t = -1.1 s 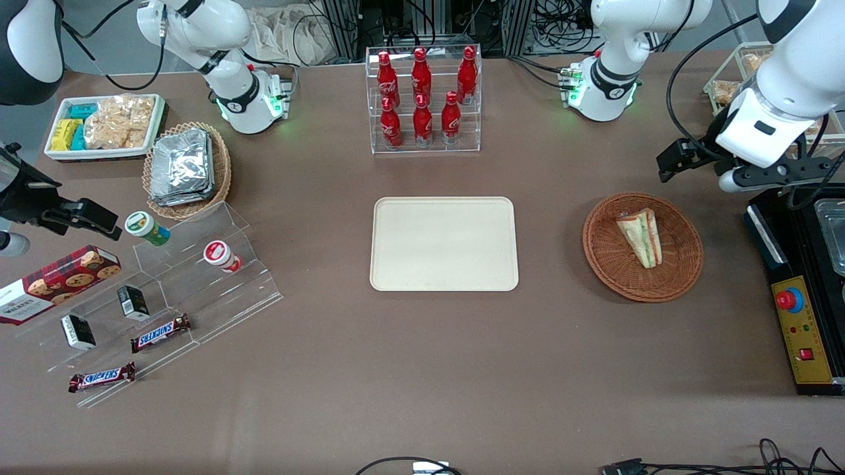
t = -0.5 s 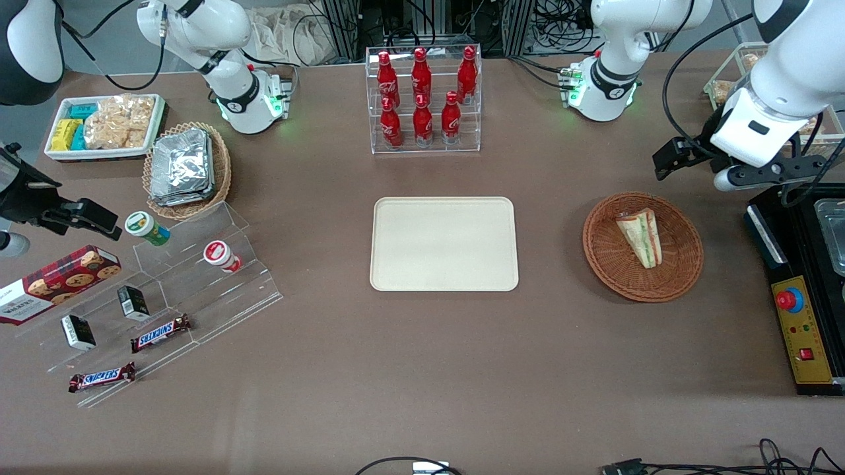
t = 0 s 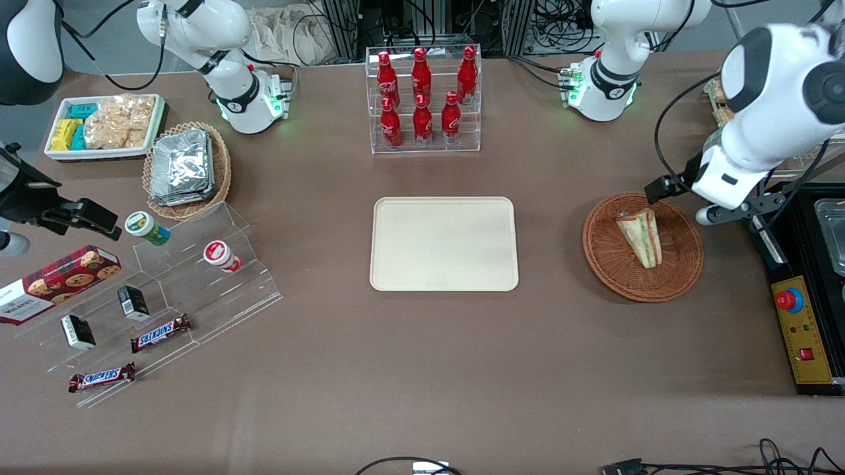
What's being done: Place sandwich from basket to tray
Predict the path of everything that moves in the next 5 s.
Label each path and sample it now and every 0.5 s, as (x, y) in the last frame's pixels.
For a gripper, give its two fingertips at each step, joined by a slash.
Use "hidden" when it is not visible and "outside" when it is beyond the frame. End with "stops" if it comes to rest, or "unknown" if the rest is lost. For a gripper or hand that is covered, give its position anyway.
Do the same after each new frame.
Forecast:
wrapped triangular sandwich: (642, 236) (642, 236) (642, 236) (642, 236) (645, 238) (666, 234) (690, 225) (681, 219) (627, 214) (549, 214) (511, 230)
gripper: (651, 199)/(693, 189) (644, 226)/(680, 216) (631, 233)/(664, 223) (631, 233)/(657, 226) (639, 232)/(648, 230) (658, 229)/(664, 228) (700, 214)/(707, 212) (679, 207)/(687, 205) (640, 203)/(649, 202) (532, 180)/(539, 181) (511, 208)/(517, 210)

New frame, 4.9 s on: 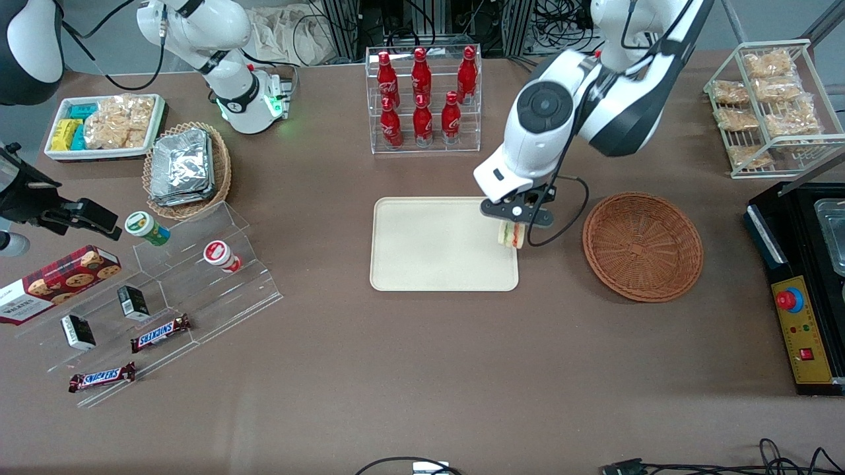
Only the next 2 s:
wrapped triangular sandwich: (512, 226) (502, 251) (496, 257) stops
gripper: (512, 204)/(519, 205) (500, 228)/(506, 229) (495, 239)/(501, 239) (484, 235)/(495, 235) (474, 234)/(508, 235)

